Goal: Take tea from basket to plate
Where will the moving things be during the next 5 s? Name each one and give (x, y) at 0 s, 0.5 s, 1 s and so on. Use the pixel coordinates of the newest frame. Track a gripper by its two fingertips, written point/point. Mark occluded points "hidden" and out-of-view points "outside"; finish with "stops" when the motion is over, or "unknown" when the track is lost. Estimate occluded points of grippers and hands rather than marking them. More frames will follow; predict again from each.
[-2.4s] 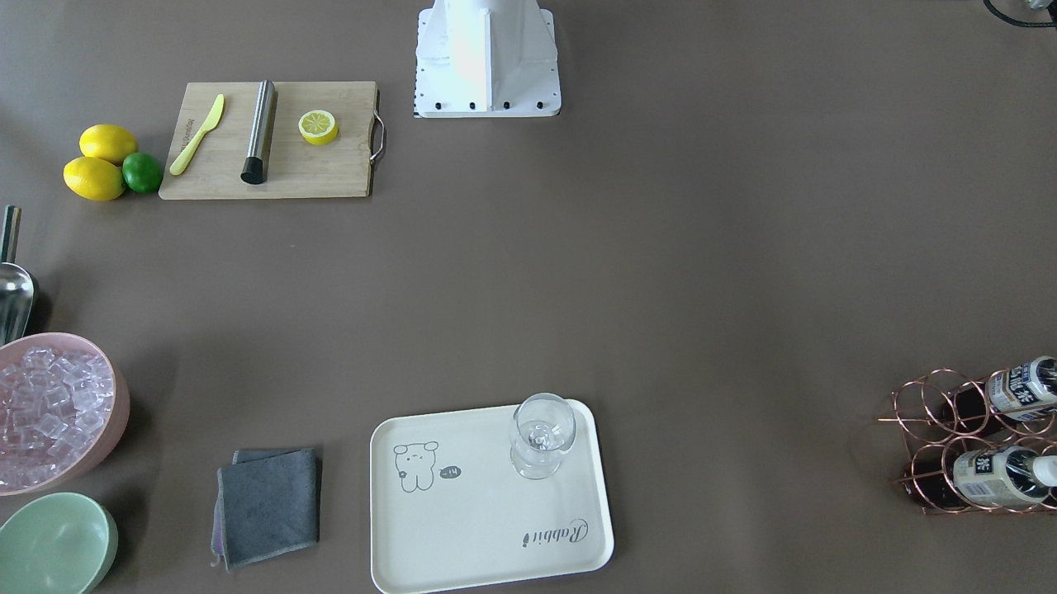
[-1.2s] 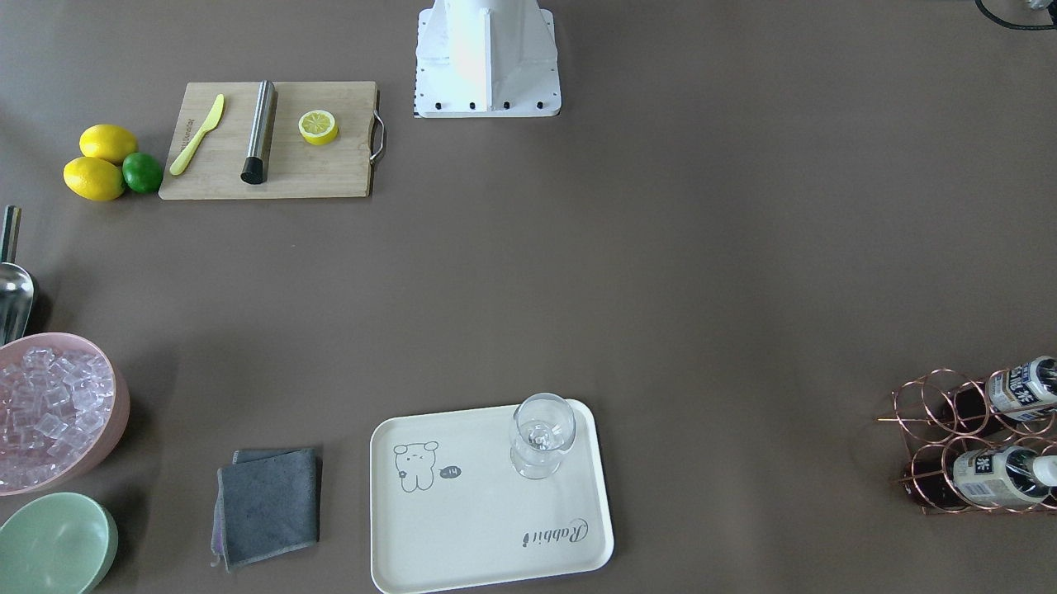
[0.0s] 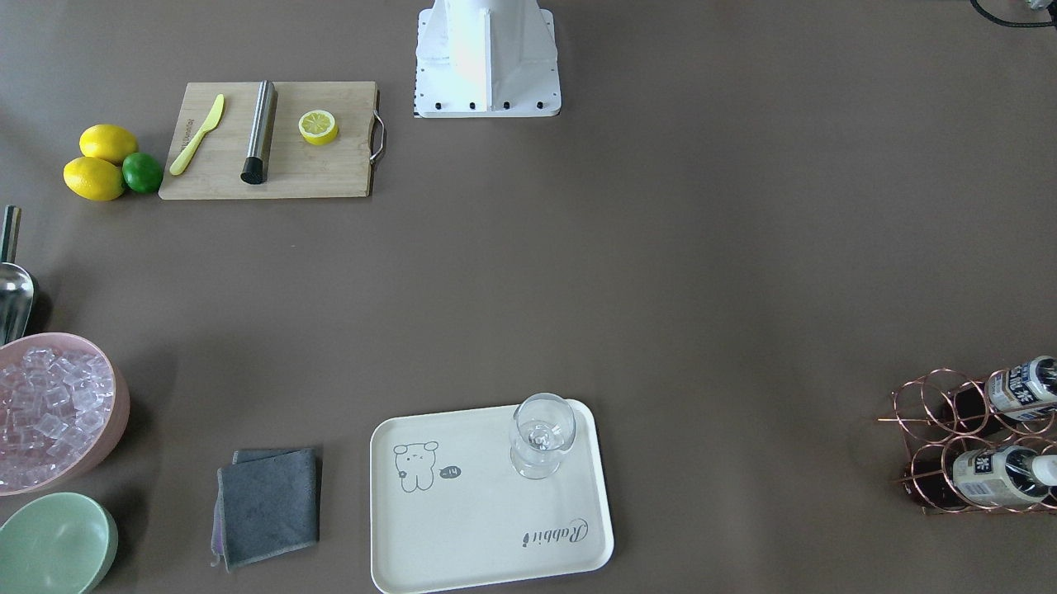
copper wire basket: (997, 439) (975, 374) (953, 309) (887, 255) (720, 226) (568, 205) (545, 209) (528, 209) (517, 208) stops
tea bottle with white cap: (983, 477) (955, 415) (927, 353) (853, 300) (672, 267) (510, 242) (485, 241) (466, 238) (456, 236) stops
tea bottle with white cap: (1014, 393) (986, 328) (959, 264) (888, 212) (721, 188) (569, 172) (545, 177) (527, 179) (516, 178) stops
tea bottle with white cap: hidden hidden hidden (979, 272) (802, 249) (641, 232) (613, 236) (590, 238) (578, 236) (577, 230) (576, 226)
robot's left gripper: outside outside outside outside (768, 82)/(778, 100) (600, 126)/(605, 144) (536, 135)/(540, 151) (513, 140)/(517, 156) (505, 136)/(509, 152) (512, 104)/(514, 120) (513, 130)/(516, 145)

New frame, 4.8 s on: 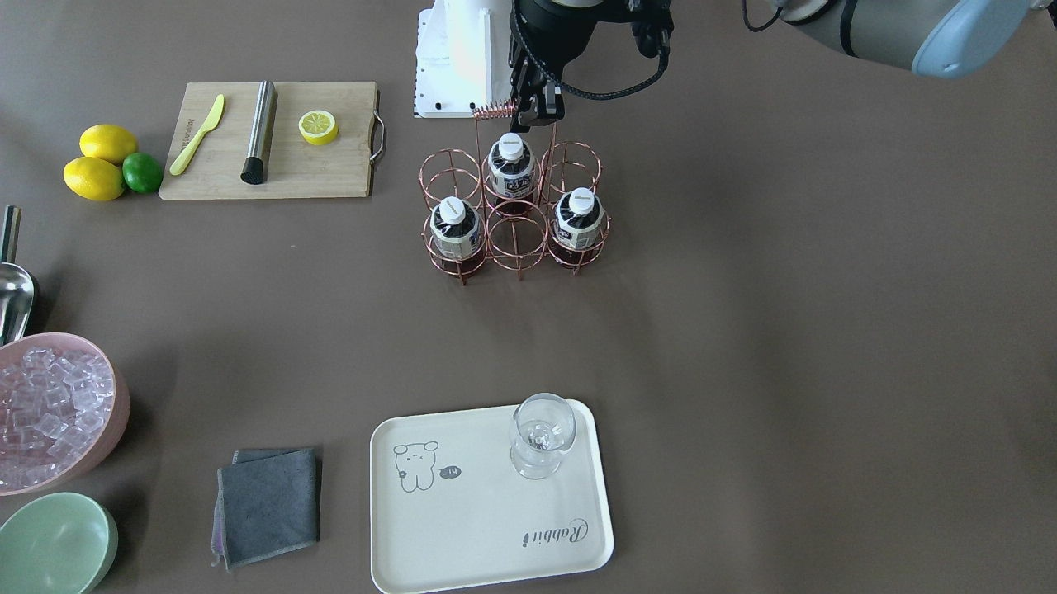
robot's left gripper: (513, 121)/(516, 136) (517, 124)/(520, 139) (527, 113)/(529, 127) (520, 121)/(521, 136) (525, 127)/(528, 141) (536, 132)/(538, 146) (544, 134)/(547, 149) stops
robot's right gripper: outside outside (48, 286)/outside (138, 288)/(83, 340) (251, 272)/(205, 322) (317, 220)/(282, 278) (350, 151)/(325, 217) (389, 139)/(368, 199) (436, 181)/(408, 232) (469, 174)/(442, 223) (476, 177)/(451, 221)

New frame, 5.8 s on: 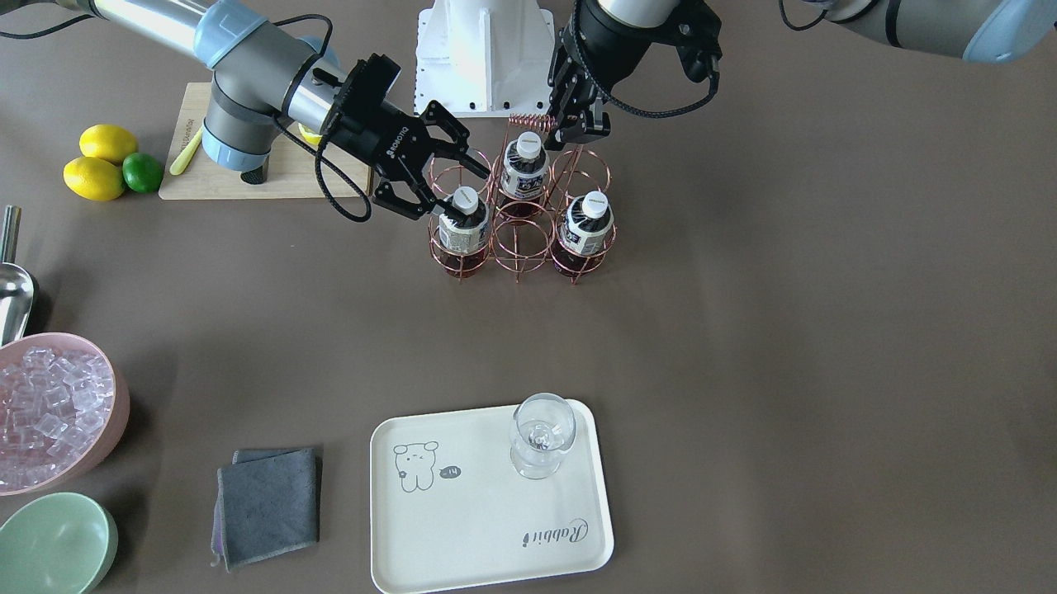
copper wire basket: (522, 205) (522, 205) (522, 205) (525, 205) (527, 205) (534, 216) (586, 240) (708, 258) (830, 276) (894, 306) (953, 336)
tea bottle with white cap: (462, 231) (462, 222) (460, 214) (449, 210) (439, 205) (414, 209) (370, 251) (327, 347) (284, 442) (331, 457) (386, 465)
tea bottle with white cap: (524, 173) (524, 173) (524, 173) (526, 175) (529, 177) (537, 189) (590, 212) (714, 230) (838, 248) (905, 279) (967, 311)
tea bottle with white cap: (585, 231) (585, 231) (585, 231) (587, 234) (589, 238) (599, 250) (657, 275) (784, 298) (911, 320) (969, 356) (1022, 393)
robot's left gripper: (546, 141)/(550, 156) (547, 141)/(550, 156) (547, 141)/(551, 156) (547, 141)/(550, 156) (559, 143)/(562, 158) (567, 144)/(571, 159) (627, 146)/(632, 162) (819, 154)/(826, 171) (971, 175)/(979, 192) outside outside
robot's right gripper: (487, 178)/(465, 218) (484, 186)/(472, 207) (475, 178)/(464, 199) (456, 172)/(443, 196) (442, 159)/(427, 185) (422, 153)/(404, 181) (357, 187)/(333, 217) (255, 300)/(220, 328) (256, 428)/(215, 452) (357, 435)/(321, 453) (394, 453)/(361, 469)

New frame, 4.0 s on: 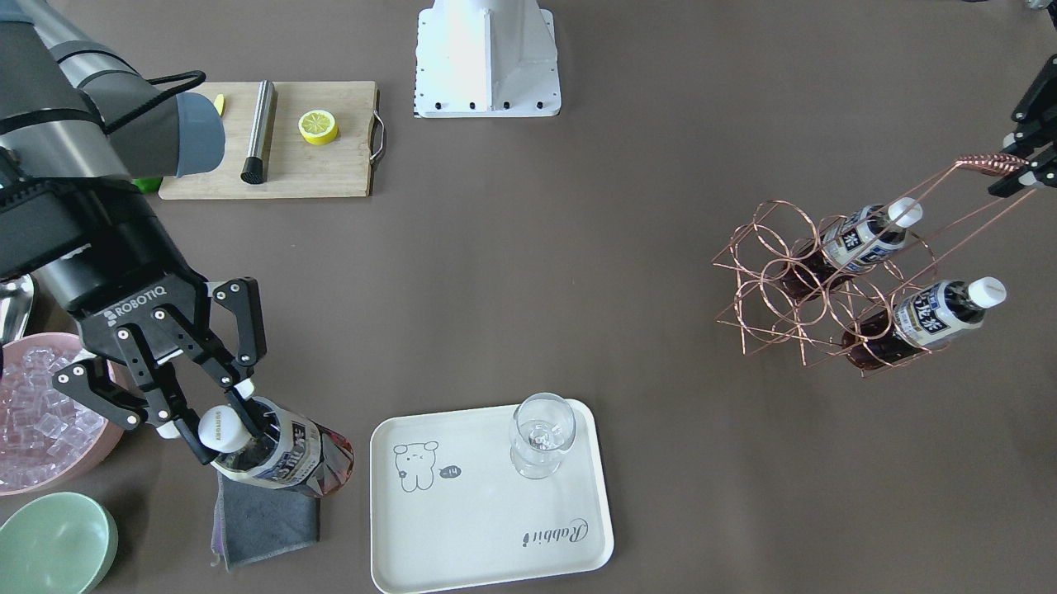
copper wire basket: (839, 277) (898, 308) (957, 339) (976, 364) (988, 389) (1000, 413) (993, 424) (984, 434) stops
tea bottle with white cap: (281, 449) (335, 457) (390, 466) (404, 464) (411, 460) (419, 456) stops
tea bottle with white cap: (847, 249) (909, 281) (972, 314) (992, 336) (1006, 358) (1019, 379) (1009, 383) (996, 386) stops
tea bottle with white cap: (920, 322) (973, 359) (1026, 395) (1040, 417) (1047, 437) (1054, 457) (1055, 463) stops
robot's left gripper: (984, 177)/(991, 195) outside outside outside outside outside outside outside outside outside outside
robot's right gripper: (263, 432)/(222, 456) (361, 436)/(326, 454) (395, 454)/(363, 470) (410, 453)/(379, 467) (421, 442)/(393, 456) (422, 437)/(394, 451) (423, 434)/(392, 449) (438, 416)/(369, 449) (426, 416)/(345, 456) (327, 408)/(245, 457) (203, 376)/(133, 420)

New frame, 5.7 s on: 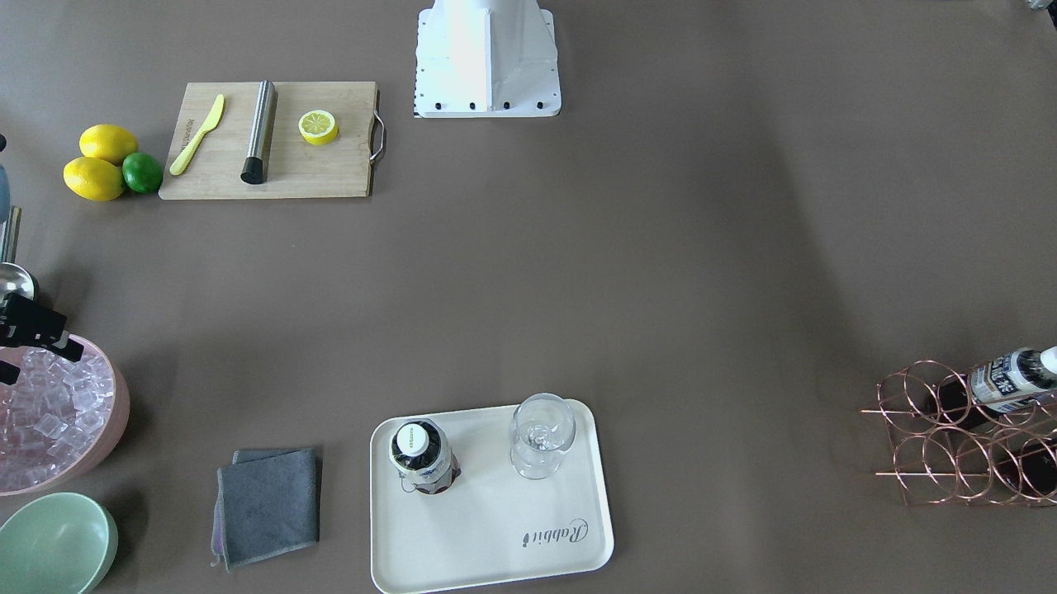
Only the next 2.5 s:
robot's left gripper: outside outside outside outside/(1055, 204) outside/(1053, 193) outside/(1052, 189)
robot's right gripper: (79, 356)/(19, 377) outside outside outside outside outside

